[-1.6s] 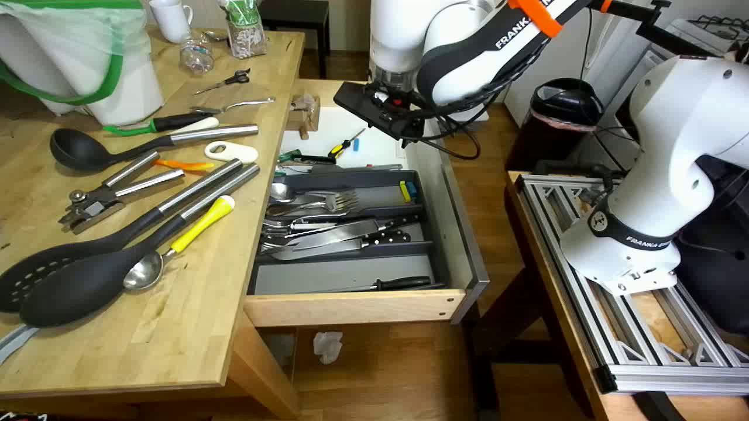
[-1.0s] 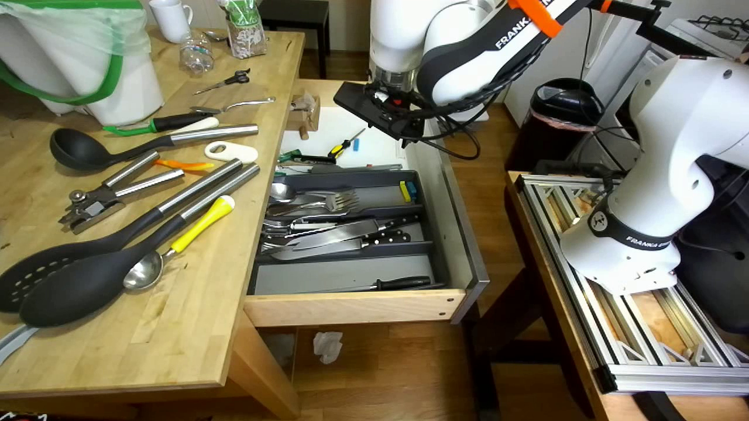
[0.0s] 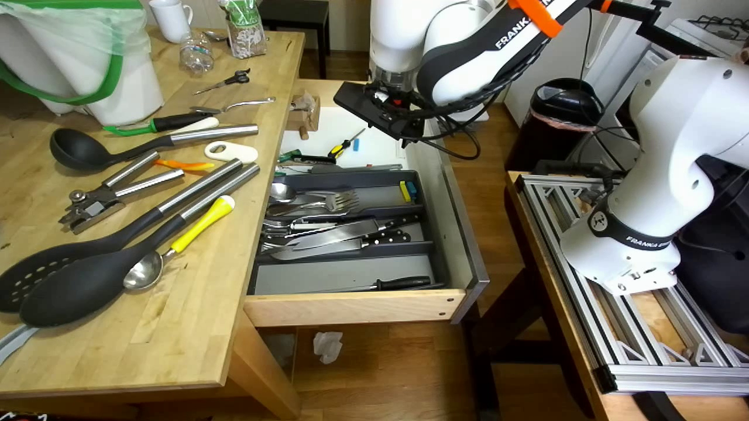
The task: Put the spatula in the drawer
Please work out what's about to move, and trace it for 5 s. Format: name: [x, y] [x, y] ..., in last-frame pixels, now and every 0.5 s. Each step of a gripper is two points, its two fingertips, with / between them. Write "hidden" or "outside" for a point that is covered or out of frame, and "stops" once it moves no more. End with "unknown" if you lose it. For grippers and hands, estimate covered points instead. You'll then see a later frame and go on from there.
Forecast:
gripper: [405, 144]/[374, 125] [369, 123]/[332, 104] [315, 100]/[264, 82] [292, 92]/[232, 83] [309, 56]/[260, 66] [313, 48]/[290, 73] [285, 71]/[277, 103] [280, 68]/[273, 99] [245, 81]/[254, 118] [212, 103]/[234, 140] [187, 123]/[213, 158]

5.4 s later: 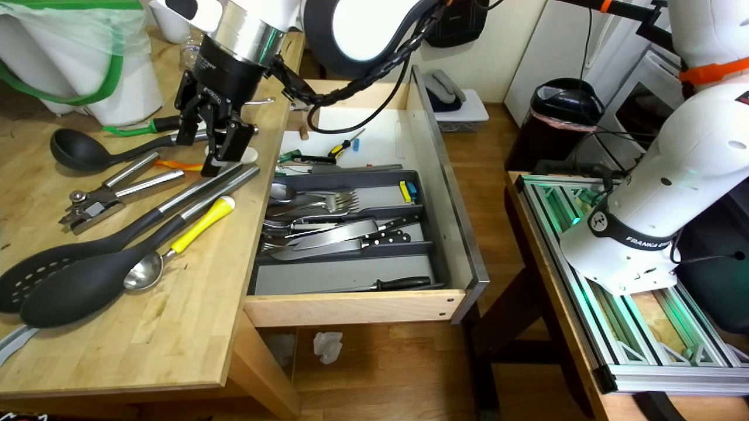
black slotted spatula with steel handle: [117, 239] [117, 239] [117, 239] [117, 239] [117, 239] [117, 239] [117, 239] [100, 212] [53, 139] [78, 71] [223, 34]
gripper: [185, 145]/[209, 175] [184, 160]/[203, 183] [183, 171]/[199, 188] [192, 175]/[206, 190] [186, 176]/[199, 189] [185, 182]/[196, 193] [185, 184]/[199, 197] [180, 186]/[189, 195] [119, 119]/[126, 131] [153, 60]/[154, 71] [291, 8]/[292, 24]

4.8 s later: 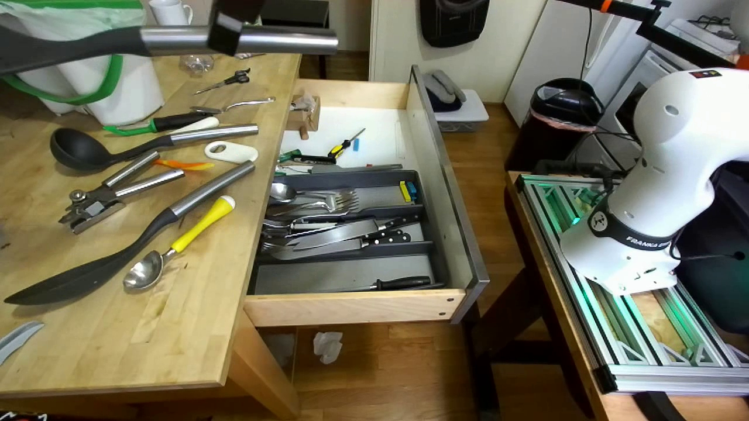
black slotted spatula with steel handle: [129, 42] [351, 23] [393, 30] [428, 83] [439, 140] [425, 168] [401, 186] [395, 200] [395, 213] [374, 234] [363, 249]
gripper: [220, 36]/[220, 50] [417, 4]/[419, 19] [456, 9]/[458, 24] [465, 51]/[468, 65] [495, 122]/[499, 136] [469, 165]/[474, 177] [435, 172]/[438, 182] [437, 188]/[440, 197] [437, 193]/[440, 202] [410, 219]/[412, 228] [400, 236]/[403, 245]

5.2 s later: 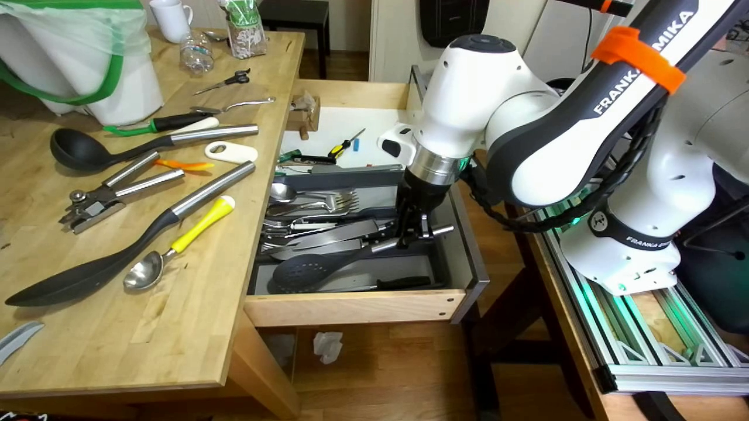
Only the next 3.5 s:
black slotted spatula with steel handle: [360, 254] [349, 258] [337, 270] [336, 275] stops
gripper: [400, 237]/[403, 246] [389, 243]/[392, 253] [378, 256]/[380, 265] [378, 262]/[380, 271] [374, 266]/[376, 275] [371, 268]/[372, 277] [362, 265]/[363, 290] [377, 250]/[376, 286]

